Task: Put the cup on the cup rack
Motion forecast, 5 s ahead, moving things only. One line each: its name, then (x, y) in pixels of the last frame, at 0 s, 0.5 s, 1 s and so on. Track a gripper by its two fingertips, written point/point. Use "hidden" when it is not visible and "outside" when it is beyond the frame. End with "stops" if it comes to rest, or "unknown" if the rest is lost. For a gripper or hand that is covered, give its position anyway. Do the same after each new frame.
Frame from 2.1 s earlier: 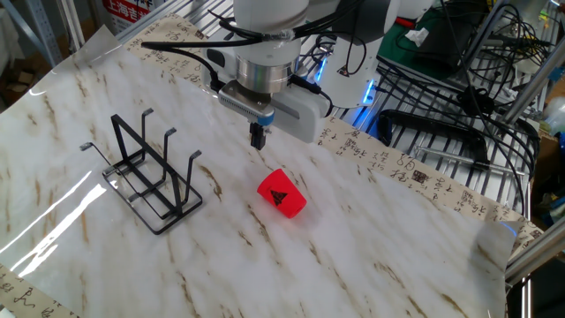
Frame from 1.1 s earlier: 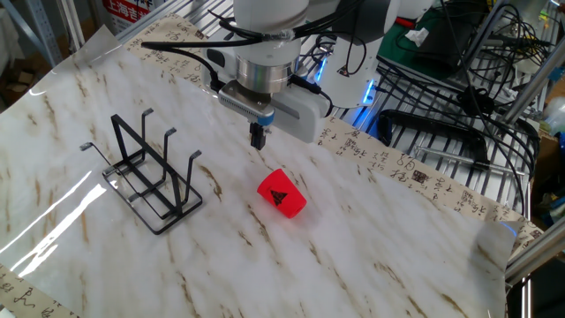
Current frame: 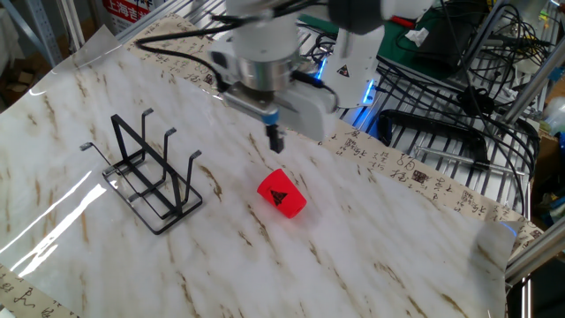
gripper: (278, 149)/(278, 149) (292, 148)/(292, 148) (293, 149)/(293, 149) (292, 150)/(292, 150) (292, 151)/(292, 151) (296, 155)/(296, 155) (304, 161)/(304, 161) (304, 162)/(304, 162) stops

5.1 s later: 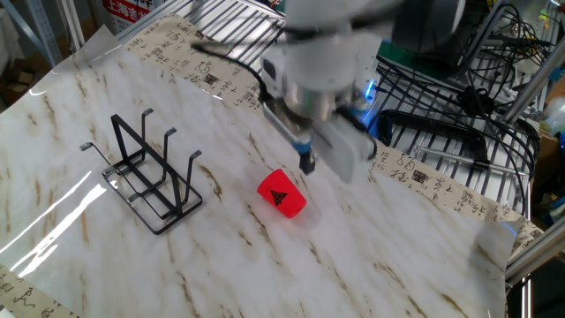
gripper: (306, 167)/(306, 167) (309, 189)/(309, 189) (308, 199)/(308, 199) (304, 204)/(304, 204) (301, 211)/(301, 211) (299, 214)/(299, 214) (302, 215)/(302, 215) (302, 215)/(302, 215) (301, 214)/(301, 214) (301, 220)/(301, 220) (301, 221)/(301, 221)

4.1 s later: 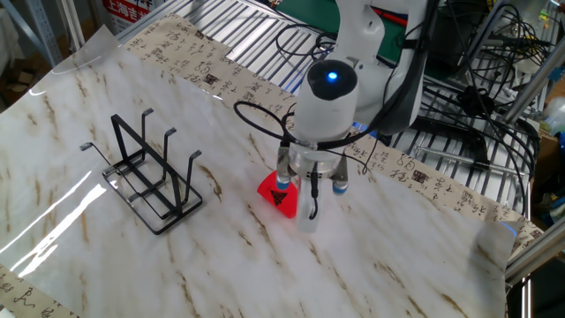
gripper: (301, 214)/(301, 214) (302, 221)/(302, 221) (301, 221)/(301, 221) (301, 218)/(301, 218) (301, 218)/(301, 218) (301, 218)/(301, 218) (308, 199)/(293, 229) (309, 197)/(290, 224) stops

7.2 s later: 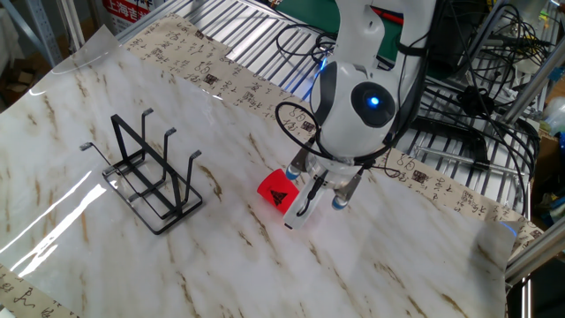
gripper: (307, 197)/(290, 224) (308, 197)/(290, 225) (308, 197)/(291, 225) (304, 192)/(290, 222) (298, 189)/(290, 222) (288, 186)/(288, 222) (277, 184)/(285, 221) (271, 183)/(285, 219) (264, 181)/(284, 216) (259, 179)/(285, 210) (263, 174)/(289, 204)

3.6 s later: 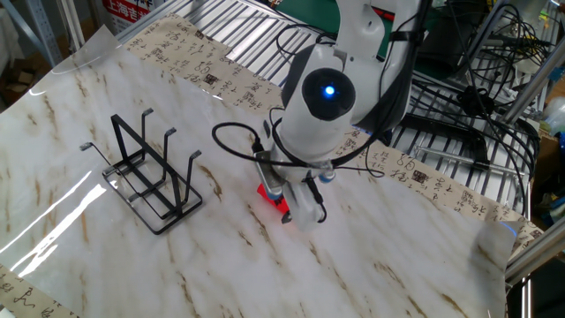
gripper: (270, 182)/(285, 219) (263, 181)/(284, 216) (259, 178)/(286, 209) (265, 173)/(289, 204) (271, 169)/(291, 203) (280, 165)/(293, 201) (288, 163)/(294, 200) (296, 167)/(294, 202) (302, 174)/(293, 207) (305, 188)/(289, 217) (300, 192)/(285, 220)

